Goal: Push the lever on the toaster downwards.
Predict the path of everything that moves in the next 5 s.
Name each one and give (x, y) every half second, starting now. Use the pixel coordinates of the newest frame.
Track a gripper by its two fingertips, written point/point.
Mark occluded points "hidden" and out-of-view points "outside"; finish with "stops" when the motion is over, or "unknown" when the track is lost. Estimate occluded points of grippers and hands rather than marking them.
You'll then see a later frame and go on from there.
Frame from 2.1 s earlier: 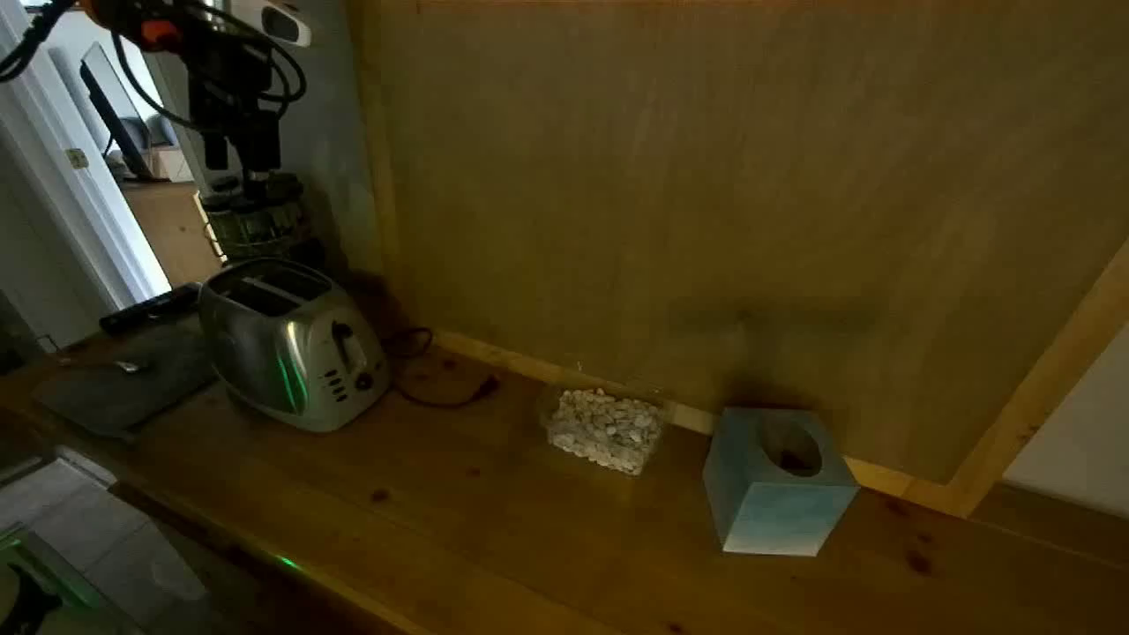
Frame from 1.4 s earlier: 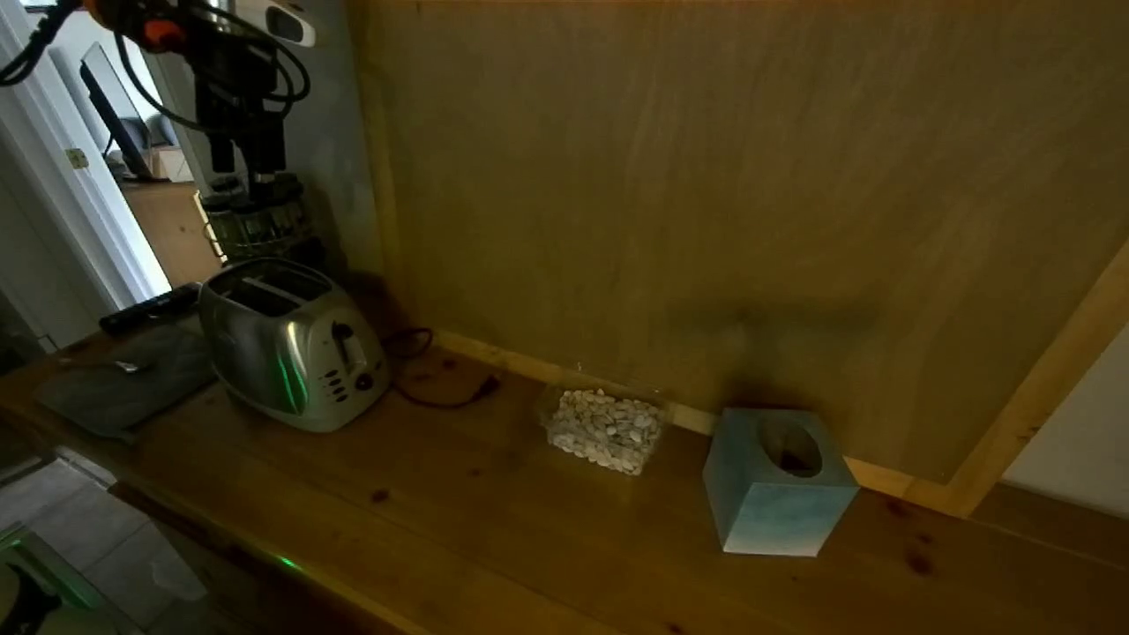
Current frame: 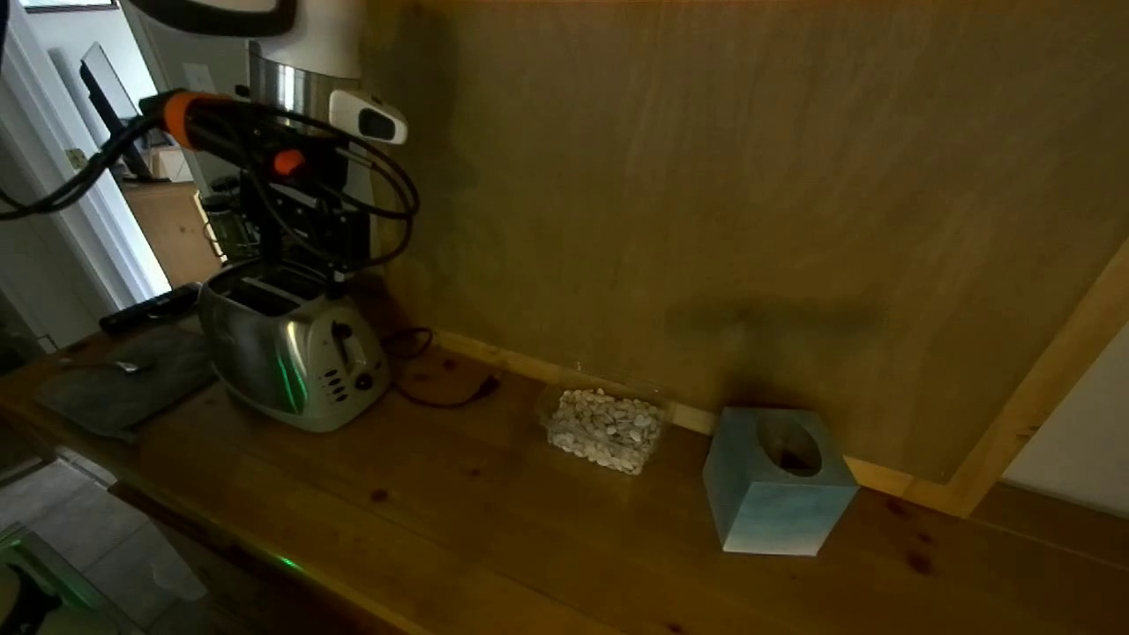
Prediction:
gripper: (334, 298)/(276, 268) (333, 297)/(275, 268) (336, 297)/(278, 268) (335, 313)/(293, 297) (345, 307)/(336, 304) (343, 324)/(342, 324) (343, 331)/(343, 331) (342, 330)/(342, 330) (341, 332)/(340, 332) stops

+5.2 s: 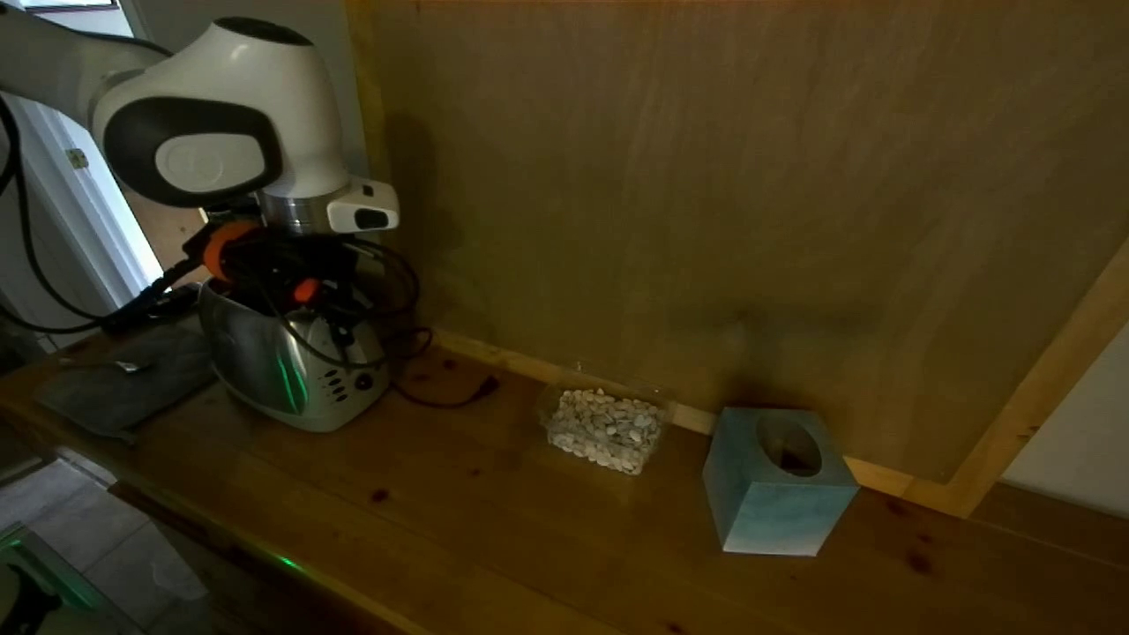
black toaster lever: (346, 340) (348, 348) (349, 354) (351, 359) (352, 363) (354, 366) (355, 367) (354, 366) (352, 360) (348, 346) (343, 332)
gripper: (345, 343)/(344, 343) (347, 352)/(347, 352) (348, 355)/(347, 355) (349, 358)/(348, 358) (348, 360)/(348, 359) (348, 362)/(348, 361) (349, 363)/(348, 363) (349, 363)/(348, 363) (349, 358)/(349, 357) (350, 344)/(350, 343) (357, 324)/(356, 323)

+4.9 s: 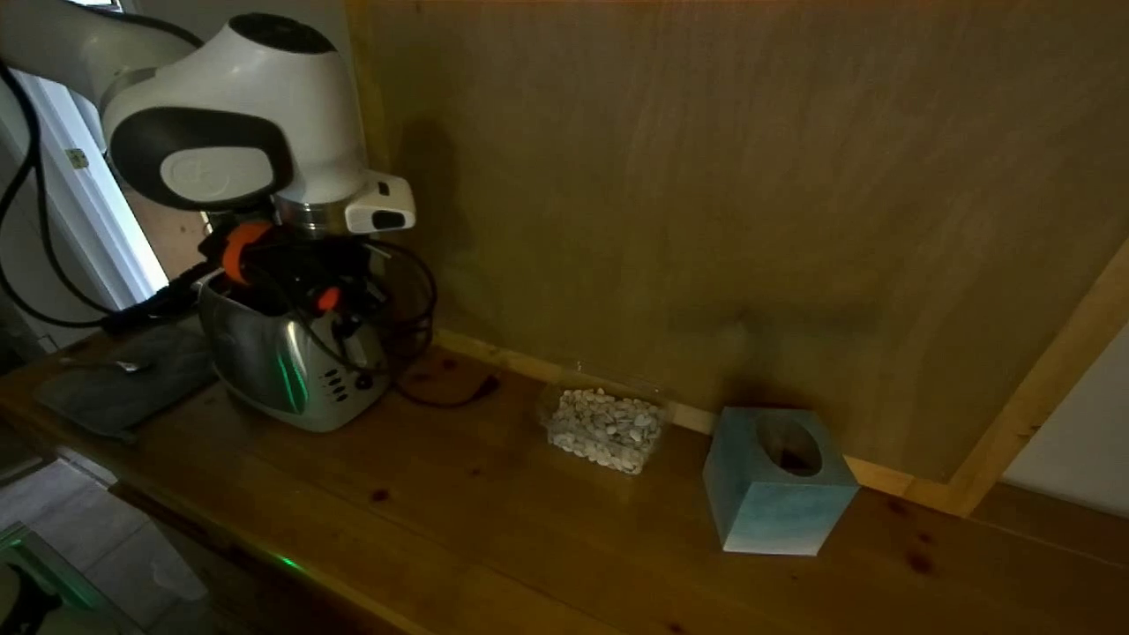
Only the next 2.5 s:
gripper: (354, 329)/(354, 329) (363, 311)/(357, 308) (368, 308)/(335, 291) (351, 297)/(304, 273) (306, 269)/(258, 249) (278, 254)/(232, 238)

